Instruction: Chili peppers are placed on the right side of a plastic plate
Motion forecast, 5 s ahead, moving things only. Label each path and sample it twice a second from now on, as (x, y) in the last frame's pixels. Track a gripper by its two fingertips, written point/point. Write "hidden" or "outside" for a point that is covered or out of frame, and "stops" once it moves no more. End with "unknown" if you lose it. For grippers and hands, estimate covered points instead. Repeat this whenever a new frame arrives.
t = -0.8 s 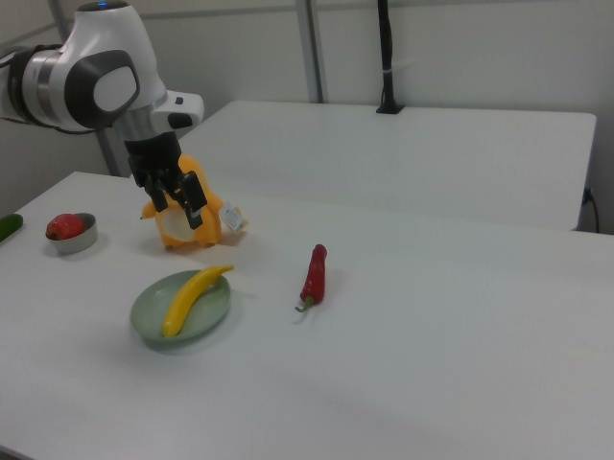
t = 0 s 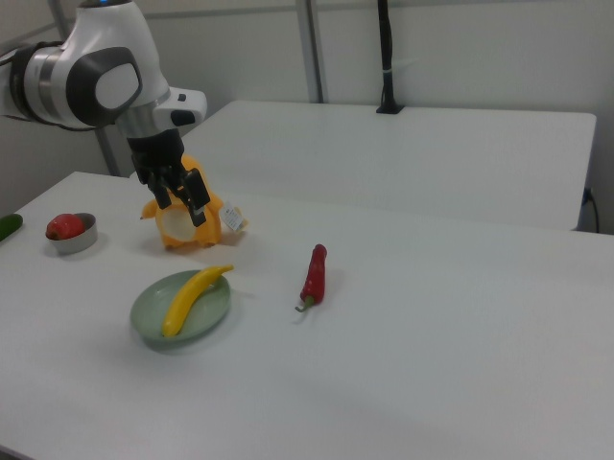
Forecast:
red chili pepper: (315, 279) (315, 279) (315, 279) (315, 279) (315, 279) (315, 279) (315, 279) (315, 279) (315, 278) (301, 284) (274, 295)
gripper: (199, 223)/(168, 207) (199, 225)/(168, 210) (200, 226)/(168, 210) (208, 226)/(174, 212) (278, 238)/(240, 232) (310, 260)/(272, 259) (329, 270)/(291, 273) (333, 279)/(296, 281) (326, 287)/(308, 289) (323, 282)/(306, 284) (281, 302)/(263, 304)

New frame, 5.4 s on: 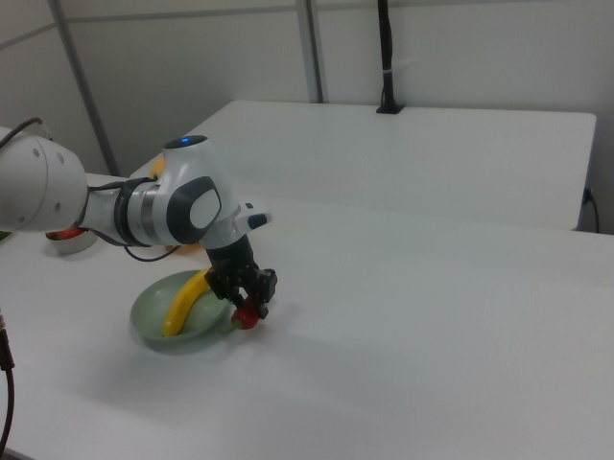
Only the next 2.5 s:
red chili pepper: (251, 304) (254, 317) stops
gripper: (264, 316)/(246, 314) (270, 315)/(232, 312) (260, 306)/(222, 302) (239, 274)/(201, 268) (191, 233)/(151, 222) (172, 226)/(134, 213)

